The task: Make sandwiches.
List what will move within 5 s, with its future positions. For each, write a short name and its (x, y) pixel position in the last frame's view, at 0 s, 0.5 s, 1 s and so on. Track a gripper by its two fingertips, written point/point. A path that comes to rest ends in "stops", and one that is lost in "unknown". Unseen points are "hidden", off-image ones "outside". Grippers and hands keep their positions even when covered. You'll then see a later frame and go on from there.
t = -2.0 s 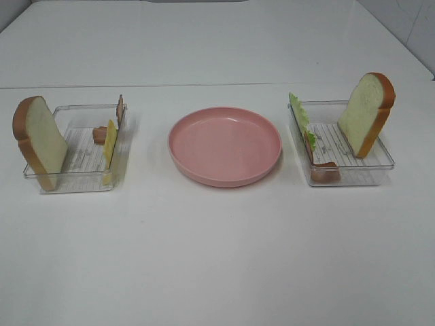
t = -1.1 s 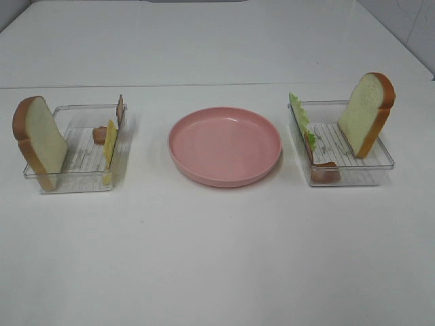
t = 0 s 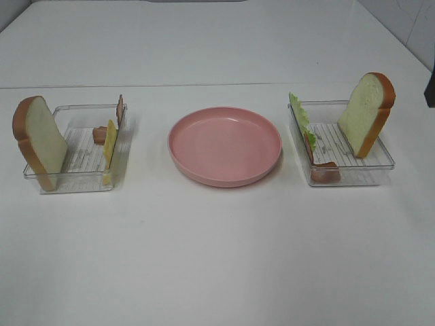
white bread slice: (366, 115) (366, 115) (366, 115) (366, 115) (366, 115) (366, 115) (368, 102) (350, 57) (269, 43) (202, 82) (203, 113)
right gripper: (430, 107)/(434, 103) (393, 64)/(434, 62) (375, 73)/(428, 70) (353, 94)/(412, 93) (346, 110)/(399, 108) (359, 115)/(387, 110) (368, 101)/(384, 95) (352, 53)/(368, 47) (273, 35)/(288, 29) (204, 80)/(219, 74) (204, 110)/(219, 104)

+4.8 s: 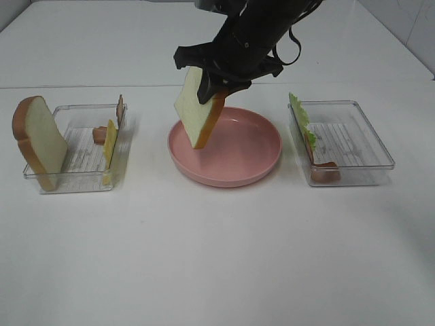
white bread slice: (200, 107) (207, 123) (216, 135) (225, 141) (227, 145) stops
right gripper: (202, 104)/(217, 97) (207, 120)/(222, 113) (208, 133)/(235, 126) (209, 122)/(255, 110) (229, 91)/(279, 72) (263, 69)/(317, 41) (290, 58)/(347, 41) (278, 99)/(329, 83) (279, 120)/(326, 105) (285, 123)/(320, 114) (296, 120)/(307, 116)

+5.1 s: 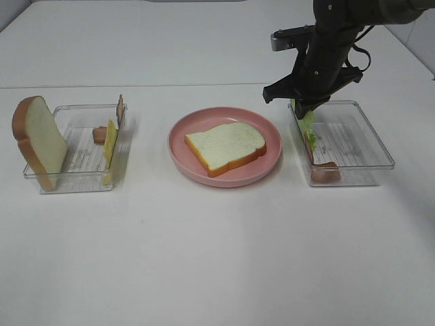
green lettuce leaf: (304, 122) (317, 76) (301, 51) (233, 97) (201, 133) (218, 138) (219, 143) (223, 143) stops
right gripper: (300, 119)/(304, 117) (316, 71)/(320, 69) (300, 46)/(304, 43) (232, 90)/(236, 88) (200, 125)/(204, 122) (222, 125)/(225, 122) (221, 134)/(229, 128) (212, 129)/(256, 101) (254, 116)/(307, 90) (299, 103)/(360, 80) (314, 100)/(378, 81)

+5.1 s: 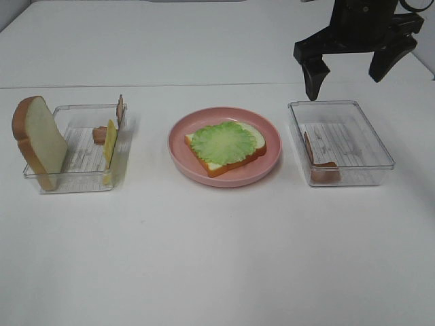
brown bacon strip: (320, 162) (320, 162) (320, 162) (320, 162) (321, 162) (322, 155) (319, 111) (285, 74) (220, 75) (180, 91) (184, 121)
right gripper: (312, 101)/(376, 82) (295, 129)/(354, 114) (285, 153)/(341, 139) (287, 156)/(334, 144) (301, 154)/(320, 147) (311, 145)/(316, 142) (315, 98)/(319, 95) (287, 57)/(292, 54) (225, 56)/(230, 53) (176, 79)/(180, 77) (184, 109)/(188, 106)

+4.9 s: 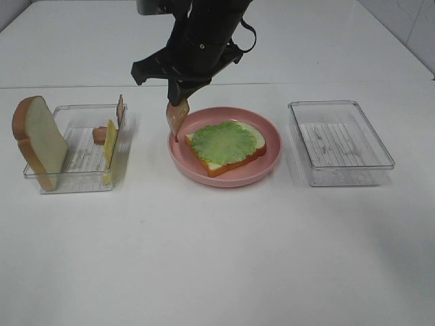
brown bacon strip: (177, 118) (202, 130) (210, 135) (212, 136) (217, 137) stops
right gripper: (174, 106)/(179, 103) (212, 116)/(215, 113) (226, 125)/(230, 121) (225, 127)/(236, 117) (224, 112)/(270, 79) (268, 64)/(318, 36) (319, 28)/(371, 6) (400, 62)/(434, 44) outside outside outside

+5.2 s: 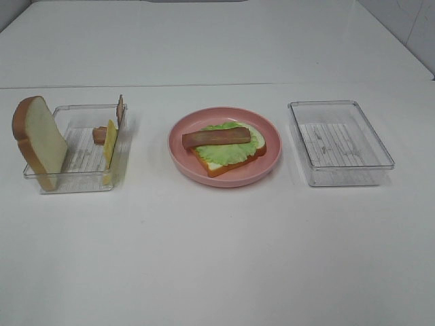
left gripper: outside outside outside outside outside outside outside outside outside (23, 56)/(91, 42) (59, 63)/(124, 52)

